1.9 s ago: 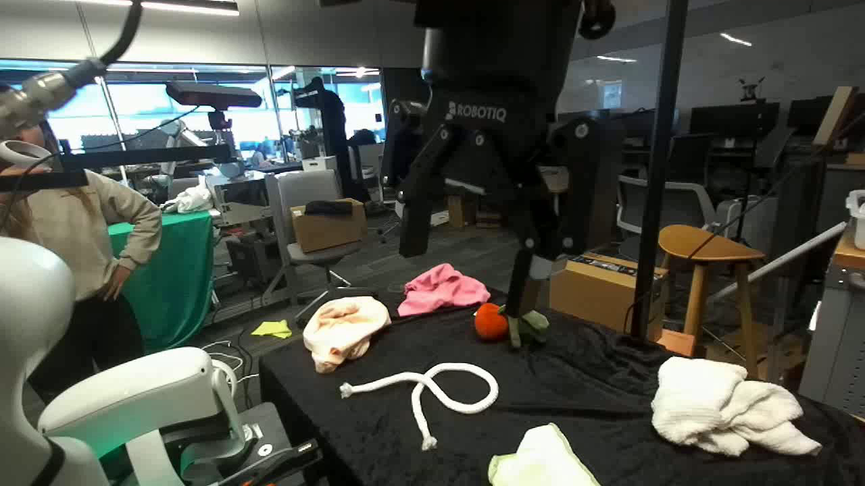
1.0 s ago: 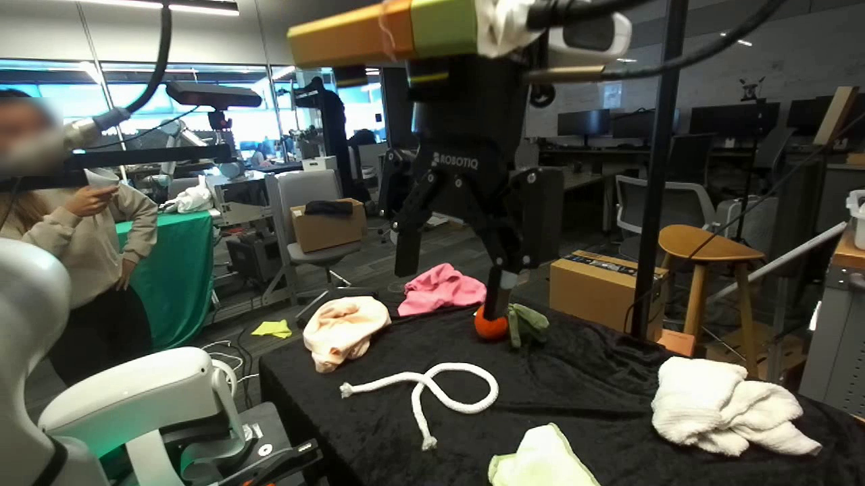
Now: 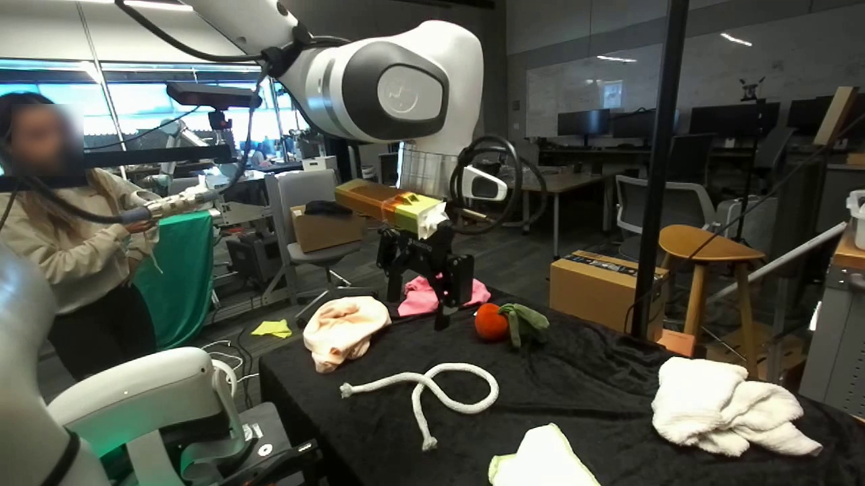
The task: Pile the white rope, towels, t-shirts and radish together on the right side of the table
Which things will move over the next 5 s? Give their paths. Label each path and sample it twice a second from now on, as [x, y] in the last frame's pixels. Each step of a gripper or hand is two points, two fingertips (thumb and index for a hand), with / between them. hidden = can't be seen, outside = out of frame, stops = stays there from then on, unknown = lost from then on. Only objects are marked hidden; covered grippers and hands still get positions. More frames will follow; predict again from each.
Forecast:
hand on the left: [141, 216]/[157, 221] [143, 225]/[159, 229] [158, 228]/[172, 235] [167, 234]/[182, 239] [169, 237]/[184, 240] [170, 240]/[185, 241] [165, 241]/[180, 242] [159, 242]/[175, 242] [155, 242]/[171, 244] stops
hand on the right: outside [111, 304]/[118, 323] [120, 304]/[128, 321] [133, 305]/[140, 323] [134, 305]/[141, 321] stops
gripper: [443, 327]/[398, 302] [429, 342]/[390, 320] [422, 358]/[391, 334] [416, 366]/[394, 344] [423, 384]/[401, 365] [428, 390]/[406, 373] [433, 392]/[412, 374] [439, 392]/[418, 373] [452, 399]/[431, 377] [454, 396]/[444, 385] [448, 388]/[444, 383]

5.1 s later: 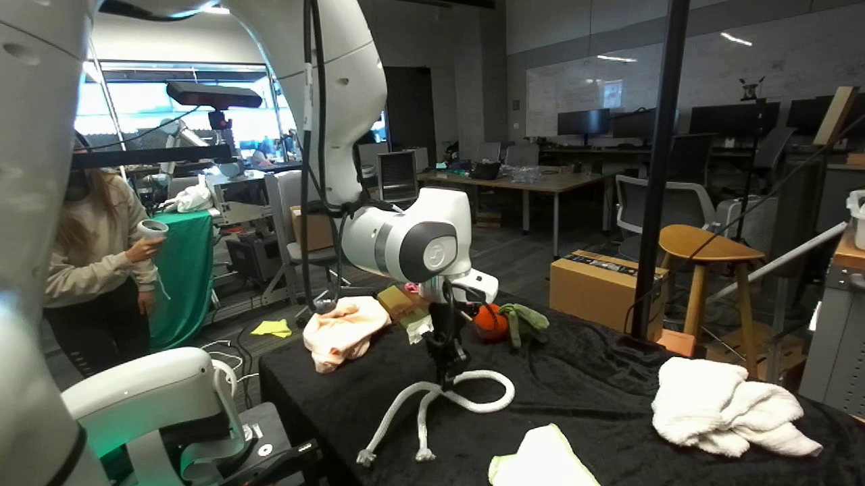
white rope: [441, 408] [437, 410] [432, 412] [431, 415] [435, 422] [461, 421] [488, 420] [506, 425] [507, 444] [514, 441] [514, 441]
hand on the left: [149, 239]/[166, 239] [146, 245]/[164, 248] [143, 243]/[162, 245] [138, 243]/[156, 245] [134, 237]/[152, 240] [128, 228]/[147, 230] [116, 224]/[134, 226] [103, 223]/[121, 224] [108, 228]/[124, 227] [124, 220]/[140, 216] [153, 217]/[173, 215]
hand on the right: [139, 302]/[146, 317] [139, 302]/[146, 317] [139, 302]/[146, 317] [139, 302]/[146, 317] [139, 302]/[146, 317] [139, 302]/[146, 317] [139, 301]/[145, 316] [138, 302]/[143, 317] [141, 301]/[147, 316] [150, 300]/[156, 315] [155, 312]/[165, 325]
gripper: [448, 388]/[443, 383] [442, 393]/[438, 389] [441, 402]/[429, 390] [435, 404]/[429, 397] [432, 410]/[428, 406] [482, 412]/[477, 408] [541, 398]/[536, 394] [584, 397]/[579, 393] [583, 418]/[578, 411] [571, 411]/[553, 390] [593, 365]/[559, 341]

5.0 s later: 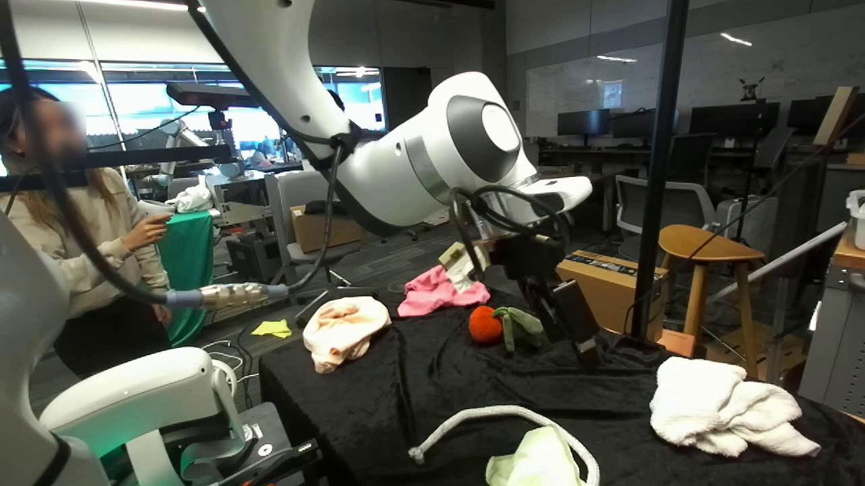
hand on the left: [153, 217]/[173, 215] [180, 202]/[201, 204] [198, 209]/[228, 210] [203, 227]/[233, 227] [198, 250]/[224, 249] [190, 267]/[214, 265] [182, 281]/[205, 278] [181, 290]/[203, 288] [180, 300]/[200, 297] stops
hand on the right: [155, 312]/[165, 325] [169, 304]/[179, 319] [177, 298]/[186, 315] [176, 300]/[185, 315] [170, 302]/[179, 317] [167, 307]/[174, 321] [165, 313]/[172, 325] outside outside outside outside
gripper: [593, 365]/[559, 341] [590, 321]/[545, 304] [615, 250]/[553, 240] [691, 241]/[611, 231] [715, 275]/[637, 261] [727, 322]/[652, 301] [730, 357]/[657, 332] [733, 385]/[661, 357] [731, 406]/[664, 376] [759, 426]/[692, 391] [761, 434]/[696, 397]

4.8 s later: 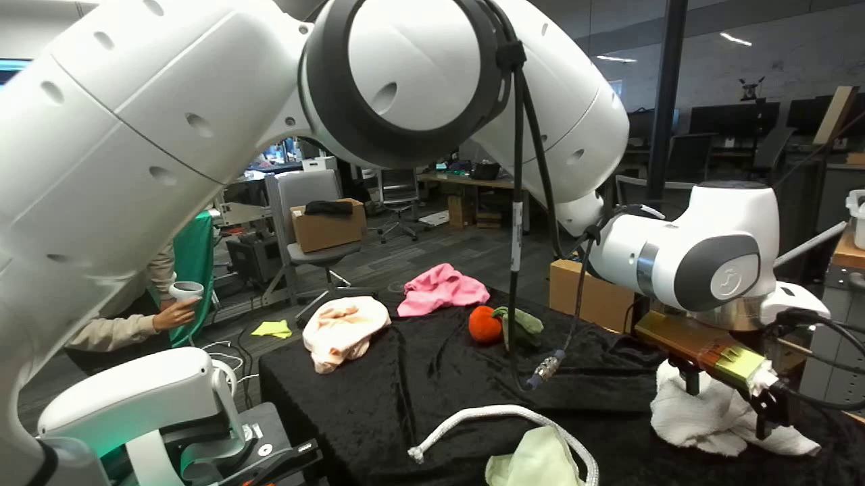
white towel: [726, 409] [727, 411] [722, 411] [703, 393] [656, 366] [579, 345] [506, 345] [483, 404] [481, 447] stops
hand on the left: [178, 304]/[199, 301] [178, 296]/[200, 293] [172, 278]/[194, 276] [135, 231]/[159, 230] [107, 198]/[133, 198] [107, 193]/[132, 192] [123, 199]/[151, 199] [136, 201]/[166, 200] [161, 200]/[188, 198] [183, 200]/[208, 198] [195, 200]/[217, 197]
hand on the right: outside outside [169, 309]/[177, 324] [176, 304]/[185, 319] [184, 301]/[194, 317] [189, 300]/[198, 317] [189, 300]/[199, 317] [187, 300]/[196, 317] [182, 299]/[191, 316] [166, 296]/[175, 312] [147, 294]/[155, 308]
gripper: [764, 435]/[697, 398] [743, 429]/[699, 404] [710, 415]/[703, 411] [686, 378]/[680, 375] [661, 329]/[654, 326] [583, 304]/[576, 302] [498, 305]/[492, 303] [499, 311]/[463, 301] [521, 299]/[453, 284] [489, 282]/[431, 274] [450, 290]/[401, 288]

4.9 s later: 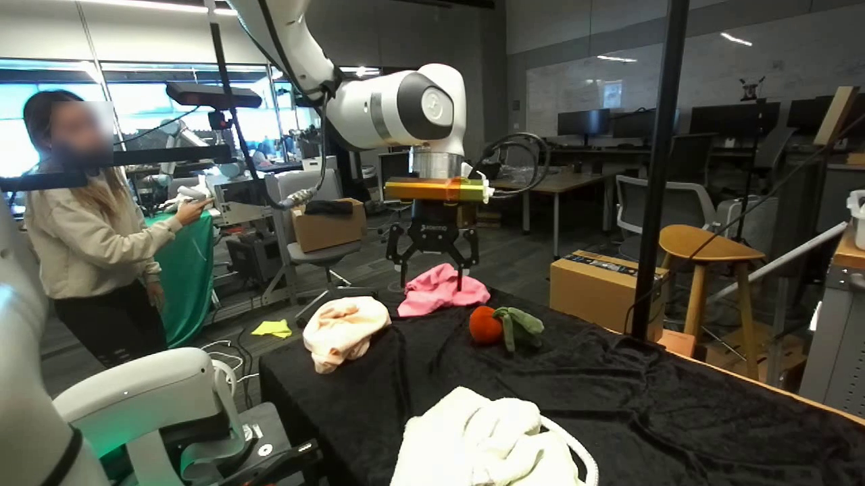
hand on the left: [191, 201]/[214, 198] [205, 196]/[227, 194] [220, 192]/[241, 189] [227, 188]/[246, 184] [231, 188]/[250, 183] [230, 194]/[247, 187] [226, 201]/[241, 193] [224, 206]/[239, 197] [224, 210]/[240, 202] [231, 212]/[246, 204] [238, 215]/[252, 206]
hand on the right: [147, 294]/[155, 308] outside outside outside [181, 271]/[189, 283] [180, 269]/[187, 281] [178, 267]/[185, 279] [179, 267]/[186, 279] [180, 267]/[186, 279] outside outside
gripper: [460, 289]/[408, 287] [427, 284]/[383, 282] [415, 267]/[374, 267] [419, 257]/[381, 257] [414, 250]/[379, 252] [404, 250]/[371, 251] [413, 252]/[382, 253] [427, 257]/[398, 255] [427, 268]/[398, 265] [428, 278]/[399, 275] [431, 280]/[402, 277]

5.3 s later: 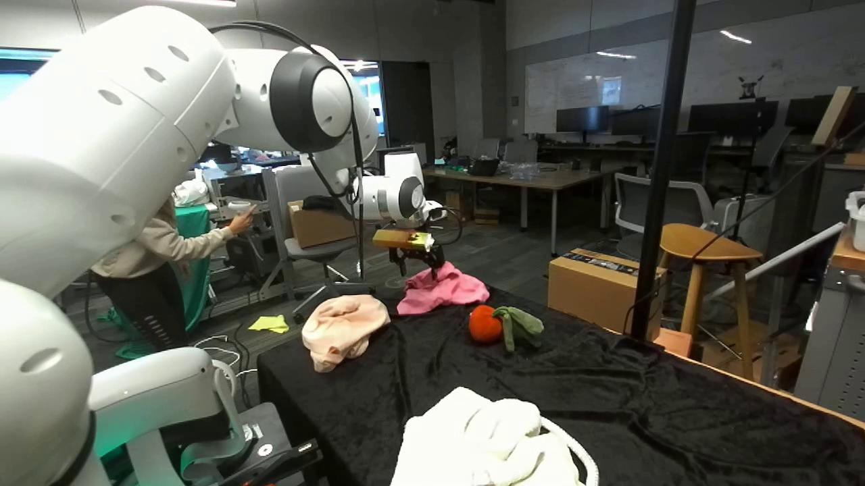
pink t-shirt: [442, 290] [442, 290] [442, 290] [442, 290] [442, 290] [441, 290] [441, 289] [445, 289] [471, 299] [522, 320] [573, 341]
hand on the left: [242, 216]/[255, 207] [246, 217]/[260, 209] [246, 218]/[261, 210] [242, 218]/[257, 212] [238, 217]/[254, 213] [228, 208]/[244, 205] [206, 199]/[223, 197] [177, 192]/[195, 190] [142, 188]/[163, 186] [107, 188]/[128, 186] [71, 189]/[92, 185]
gripper: [434, 277]/[406, 274] [444, 274]/[416, 272] [448, 276]/[420, 274] [439, 281]/[417, 279] [427, 287]/[422, 287] [425, 291]/[421, 291] [438, 277]/[435, 277] [451, 267]/[448, 267] [472, 265]/[470, 264] [515, 253]/[512, 252] [565, 242]/[562, 241]

